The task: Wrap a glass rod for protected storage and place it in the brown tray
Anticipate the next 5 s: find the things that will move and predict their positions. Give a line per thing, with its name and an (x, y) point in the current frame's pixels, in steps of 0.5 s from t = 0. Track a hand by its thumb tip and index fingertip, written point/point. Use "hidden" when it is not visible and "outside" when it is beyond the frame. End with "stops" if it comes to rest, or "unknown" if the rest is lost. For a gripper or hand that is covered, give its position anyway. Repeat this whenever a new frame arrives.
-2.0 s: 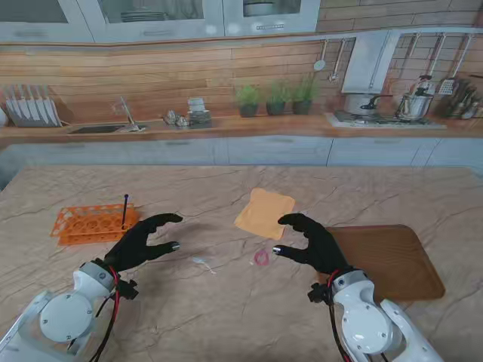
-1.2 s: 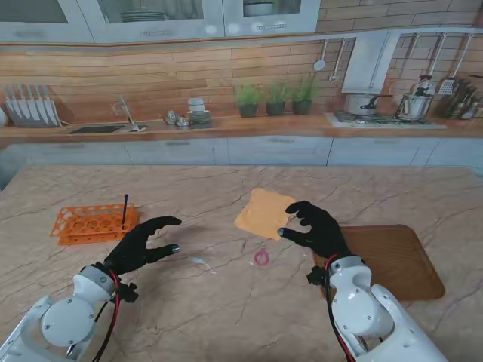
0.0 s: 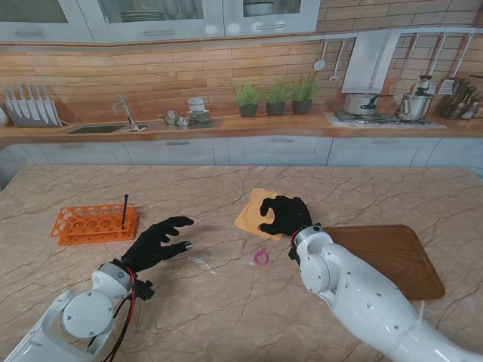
light orange cloth: (265, 213) (265, 213) (265, 213) (263, 213) (256, 218) (237, 230) (220, 243) (211, 253) (209, 258) stops
left hand: (191, 245)/(193, 222) (184, 244)/(186, 220) (178, 241)/(180, 219) (176, 241)/(178, 219) (174, 240)/(176, 218) (170, 238)/(172, 216) (170, 236)/(172, 214) (171, 237)/(173, 215) (171, 240)/(174, 217) stops
right hand: (260, 227)/(263, 213) (252, 224)/(257, 210) (244, 228)/(251, 212) (244, 227)/(247, 215) (236, 225)/(237, 217) (218, 230)/(218, 223) (203, 244)/(202, 237) (195, 259)/(193, 251) (193, 270)/(191, 259) (191, 278)/(190, 260) (195, 278)/(193, 257)

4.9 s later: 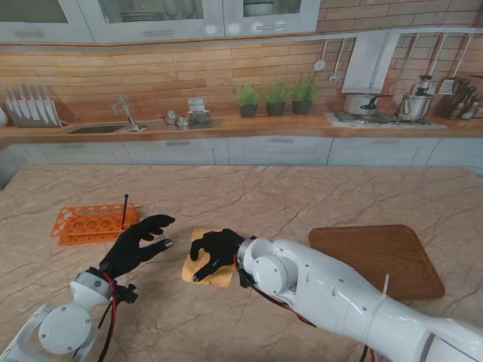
left hand: (171, 243)/(174, 220) (169, 244)/(173, 221) (169, 244)/(173, 220) (172, 238)/(175, 214) (167, 237)/(170, 213) (147, 221)/(145, 199) (128, 205)/(121, 185) (124, 209)/(118, 193) (124, 213)/(125, 200) (124, 215)/(126, 204) (125, 216)/(125, 207)
right hand: (195, 278)/(193, 258) (195, 277)/(192, 256) (198, 262)/(193, 241) (242, 244)/(239, 219) (281, 247)/(284, 218) (277, 246)/(281, 218) (272, 245)/(278, 218) stops

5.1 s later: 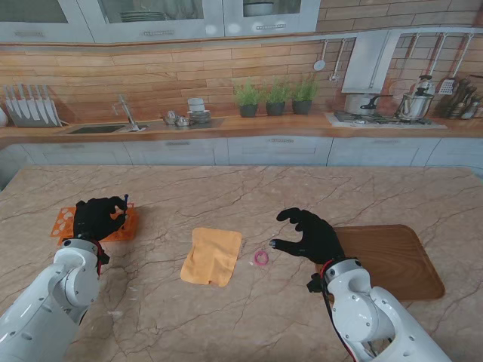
dark blue glass rod: (125, 213) (125, 213) (124, 213) (123, 213) (126, 212) (127, 210) (140, 209) (167, 217) (190, 231) (203, 241) (209, 247)
left hand: (125, 216)/(125, 207) (124, 216)/(125, 210) (124, 216)/(125, 212) (123, 216)/(125, 211) (125, 215)/(127, 210) (127, 212)/(129, 206) (138, 211)/(142, 205) (166, 219)/(170, 212) (188, 233)/(194, 225) (201, 244)/(209, 236) (207, 251)/(217, 242)
right hand: (270, 243)/(277, 219) (270, 243)/(277, 219) (270, 244)/(277, 219) (270, 244)/(278, 219) (271, 242)/(278, 219) (272, 243)/(280, 219) (276, 246)/(283, 220) (283, 253)/(287, 225) (293, 259)/(297, 229) (297, 262)/(301, 232) (298, 263)/(303, 233)

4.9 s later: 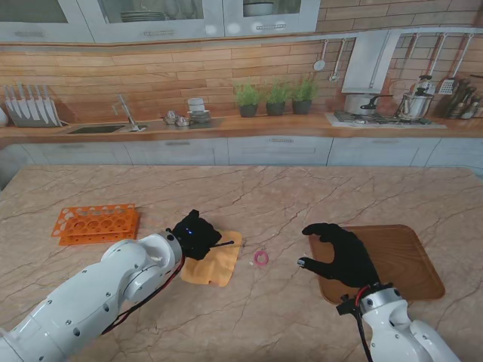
dark blue glass rod: (208, 247) (211, 250) (211, 251) (212, 253) (214, 256) stops
left hand: (207, 250)/(216, 241) (209, 253)/(220, 245) (209, 254)/(221, 246) (209, 254)/(221, 242) (209, 253)/(221, 238) (206, 251)/(216, 236) (194, 256)/(198, 241) (195, 273)/(198, 253) (192, 278)/(195, 257) (188, 273)/(193, 260) (189, 273)/(193, 261)
right hand: (298, 262)/(303, 232) (299, 263)/(304, 234) (300, 262)/(306, 233) (299, 261)/(305, 233) (299, 260)/(304, 233) (293, 259)/(298, 233) (266, 262)/(271, 236) (258, 268)/(263, 241) (240, 275)/(243, 249) (225, 278)/(225, 255) (221, 285)/(216, 264)

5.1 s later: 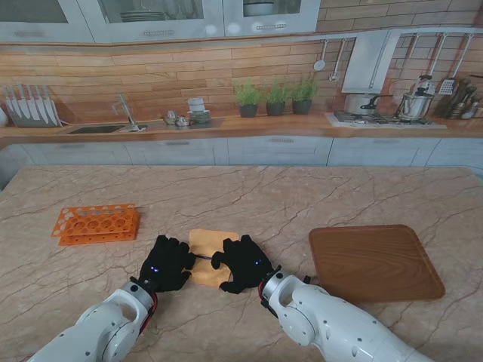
light orange cloth: (211, 257) (211, 257) (211, 255) (211, 252) (211, 248) stops
left hand: (189, 274)/(193, 262) (191, 272)/(193, 261) (193, 268)/(194, 257) (195, 263)/(196, 252) (198, 254)/(200, 243) (199, 244)/(201, 234) (198, 240)/(202, 227) (202, 236)/(207, 220) (201, 238)/(204, 219) stops
right hand: (220, 287)/(215, 266) (215, 285)/(212, 270) (214, 278)/(212, 268) (216, 268)/(214, 261) (220, 259)/(218, 253) (223, 252)/(222, 245) (223, 250)/(223, 242) (227, 247)/(226, 234) (228, 241)/(229, 230) (228, 245)/(229, 228) (229, 250)/(229, 228)

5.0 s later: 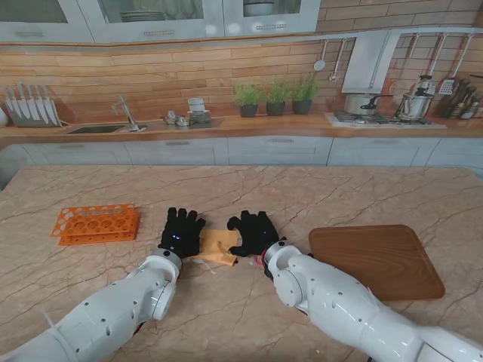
left hand: (198, 240)/(204, 221) (199, 243)/(205, 222) (196, 242)/(201, 222) (192, 241)/(197, 222) (188, 242)/(193, 226) (183, 248)/(189, 234) (182, 254)/(187, 239) (180, 257)/(186, 246) (184, 255)/(189, 245) (189, 251)/(194, 241) (190, 250)/(195, 241)
right hand: (229, 250)/(229, 228) (230, 246)/(229, 232) (230, 246)/(228, 235) (230, 246)/(228, 238) (228, 249)/(226, 243) (226, 257)/(223, 249) (224, 263)/(221, 249) (225, 251)/(224, 240) (229, 242)/(227, 235) (228, 241)/(225, 234) (223, 245)/(217, 235)

